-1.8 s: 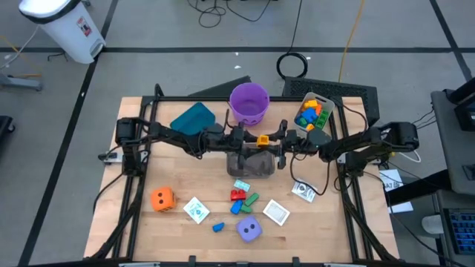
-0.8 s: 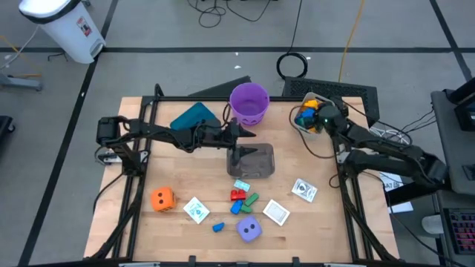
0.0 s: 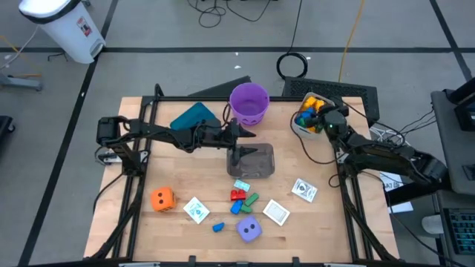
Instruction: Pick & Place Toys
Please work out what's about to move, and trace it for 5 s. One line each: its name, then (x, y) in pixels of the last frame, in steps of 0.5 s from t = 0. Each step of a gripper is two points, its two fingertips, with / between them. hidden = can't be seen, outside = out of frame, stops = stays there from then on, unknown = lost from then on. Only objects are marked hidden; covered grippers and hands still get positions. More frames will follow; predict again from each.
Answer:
blue curved toy block: (218, 227) (218, 227) (218, 227) (218, 227) (218, 227) (218, 225) (226, 205) (245, 161) (252, 159) (258, 157) (258, 157)
robot's left gripper: (256, 136)/(257, 149) (256, 136)/(257, 149) (253, 176)/(247, 189) (221, 198)/(217, 213) (221, 218)/(217, 233) (220, 221)/(217, 232) (222, 214)/(221, 219) (246, 161)/(247, 166) (259, 154)/(260, 160) stops
robot's right gripper: (313, 106)/(324, 102) (281, 134)/(283, 125) (280, 147)/(278, 136) (280, 147)/(278, 136) (280, 147)/(278, 136) (280, 147)/(278, 136) (280, 147)/(278, 136) (278, 146)/(278, 135) (269, 156)/(268, 143) (258, 164)/(255, 153) (257, 160)/(256, 156)

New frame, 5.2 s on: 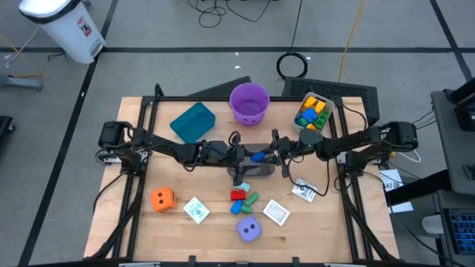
blue curved toy block: (258, 156) (271, 146) (303, 118) hidden hidden hidden hidden (324, 111) stops
blue rectangular toy block: (237, 207) (237, 207) (237, 207) (237, 207) (237, 207) (237, 207) (237, 207) (237, 207) (239, 201) (234, 213) (233, 218)
robot's left gripper: (259, 155)/(259, 165) (258, 155)/(259, 167) (258, 155)/(259, 167) (258, 155)/(259, 167) (258, 155)/(259, 167) (258, 155)/(259, 167) (253, 189)/(249, 200) (236, 206)/(232, 216) (236, 198)/(232, 209) (211, 197)/(210, 208) (230, 206)/(227, 218)
robot's right gripper: (257, 159)/(257, 156) (271, 147)/(271, 144) (307, 116)/(309, 114) (325, 108)/(328, 107) (324, 108)/(332, 107) (309, 110)/(319, 106) (281, 135)/(282, 126) stops

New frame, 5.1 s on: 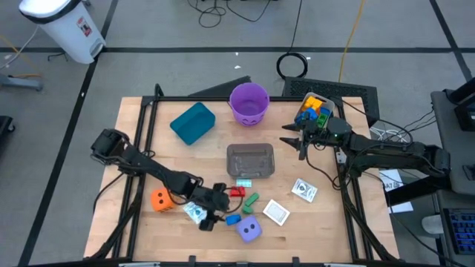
blue rectangular toy block: (233, 219) (235, 221) hidden hidden hidden hidden (221, 197) (240, 176) (254, 154) stops
robot's left gripper: (229, 211)/(225, 222) (229, 221)/(224, 232) (232, 223)/(226, 233) (225, 217)/(220, 227) (213, 192)/(214, 202) (208, 193)/(208, 204) (212, 195)/(212, 202) (237, 173)/(237, 180) (254, 144)/(256, 150) (254, 152)/(255, 158) (254, 151)/(255, 158)
robot's right gripper: (280, 136)/(282, 127) (280, 136)/(282, 127) (280, 136)/(282, 127) (280, 136)/(282, 127) (280, 136)/(282, 127) (280, 136)/(282, 127) (280, 136)/(282, 127) (280, 137)/(281, 128) (271, 146)/(272, 135) (259, 156)/(258, 143) (254, 157)/(253, 148)

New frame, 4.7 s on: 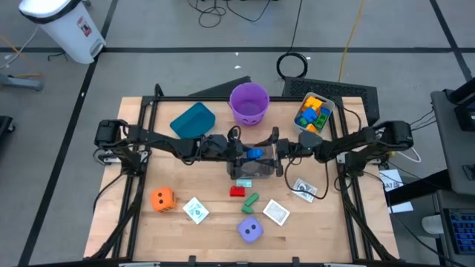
blue rectangular toy block: (255, 154) (257, 152) (264, 147) (296, 116) (304, 109) (305, 106) stops
robot's left gripper: (254, 151)/(255, 158) (254, 152)/(255, 159) (253, 151)/(255, 165) (253, 151)/(254, 165) (253, 151)/(254, 165) (253, 151)/(254, 165) (252, 155)/(253, 169) (242, 184)/(238, 198) (230, 183)/(229, 196) (234, 185)/(233, 198) (237, 189)/(235, 198)
robot's right gripper: (254, 159)/(254, 146) (254, 155)/(253, 150) (261, 150)/(261, 145) (294, 115)/(298, 112) (302, 108)/(307, 105) (298, 109)/(309, 103) (292, 111)/(302, 103) stops

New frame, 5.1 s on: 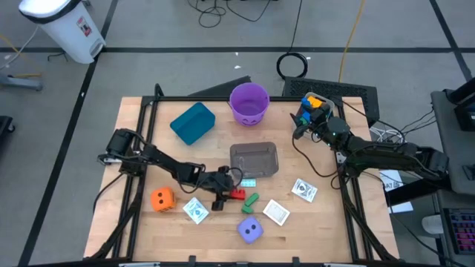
red toy block: (237, 194) (235, 191) (244, 168) (249, 159) (248, 160) (248, 161) (248, 162) (248, 164) (246, 164) (245, 161) (244, 160)
light blue toy block: (248, 182) (248, 182) (248, 182) (248, 182) (248, 182) (248, 182) (249, 185) (251, 193) (252, 196) stops
robot's left gripper: (236, 191)/(235, 199) (235, 186)/(234, 196) (244, 157)/(245, 166) (247, 156)/(248, 165) (246, 156)/(248, 166) (247, 159)/(247, 162) stops
robot's right gripper: (291, 113)/(300, 105) (291, 113)/(300, 105) (281, 136)/(283, 125) (271, 159)/(270, 144) (253, 165)/(251, 151) (250, 164)/(251, 152) (246, 163)/(249, 152) (248, 166)/(250, 155) (252, 167)/(253, 159) (246, 164)/(247, 159) (247, 163)/(249, 157)

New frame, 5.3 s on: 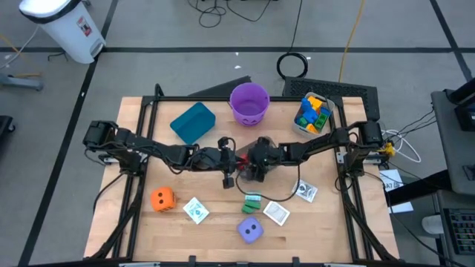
red toy block: (244, 161) (244, 164) (244, 168) (245, 169) (247, 166) (250, 162) (255, 168) (253, 165) (251, 163) (249, 161) (244, 155)
robot's left gripper: (246, 161)/(246, 163) (245, 161)/(246, 163) (245, 161)/(246, 163) (245, 161)/(245, 164) (245, 161)/(245, 164) (245, 157)/(246, 164) (247, 159)/(248, 173) (249, 164)/(248, 177) (249, 163)/(249, 172) (249, 157)/(250, 167) (244, 152)/(246, 161)
robot's right gripper: (246, 165)/(248, 155) (249, 175)/(248, 163) (245, 173)/(243, 163) (252, 172)/(250, 164) (248, 170)/(246, 163) (256, 165)/(255, 158) (255, 171)/(254, 164) (249, 174)/(248, 166) (249, 173)/(248, 165) (261, 166)/(261, 155) (269, 187)/(269, 186)

